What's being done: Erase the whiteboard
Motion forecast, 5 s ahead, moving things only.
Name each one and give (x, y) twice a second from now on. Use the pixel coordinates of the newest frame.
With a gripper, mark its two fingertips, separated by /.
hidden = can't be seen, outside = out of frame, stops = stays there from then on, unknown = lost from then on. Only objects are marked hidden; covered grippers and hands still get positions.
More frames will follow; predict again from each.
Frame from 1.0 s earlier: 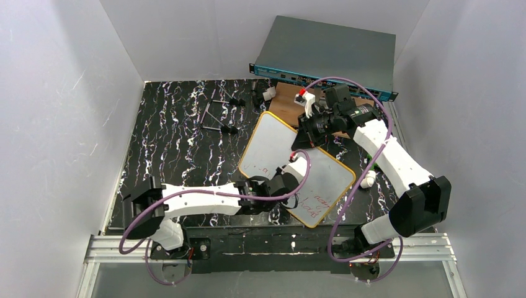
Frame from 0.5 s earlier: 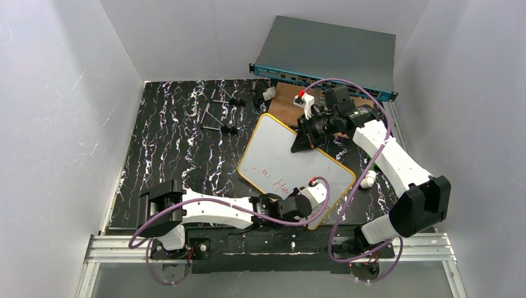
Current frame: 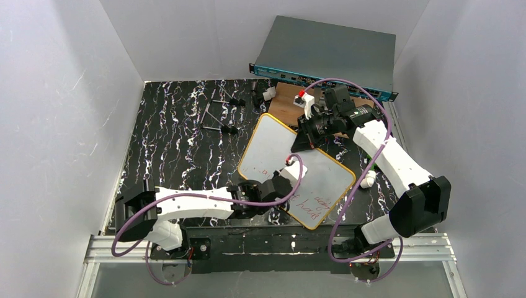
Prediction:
robot's left gripper: (287, 185)/(291, 188) (301, 199)/(304, 203) (286, 178)/(290, 181) (314, 202)/(317, 206) (299, 184)/(302, 188) (315, 205)/(317, 210) (325, 204)/(327, 209) (320, 197)/(323, 201) (313, 214)/(316, 219) (313, 201)/(315, 205) (317, 198)/(320, 203)

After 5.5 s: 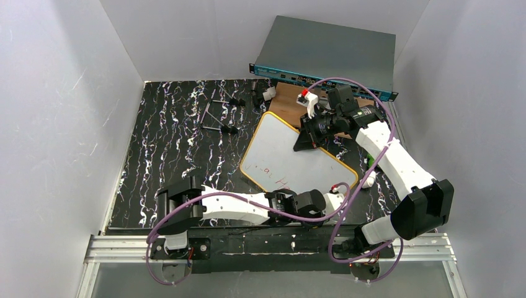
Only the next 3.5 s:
green and black eraser: hidden hidden (307, 165) (276, 175) (249, 167) (250, 164) (249, 168) (254, 172)
robot's left gripper: (318, 215)/(320, 219) (326, 207)/(328, 212) (322, 173)/(325, 177) (269, 176)/(272, 179) (244, 164)/(248, 165) (248, 166)/(252, 168) (246, 169)/(249, 171) (252, 172)/(256, 174)

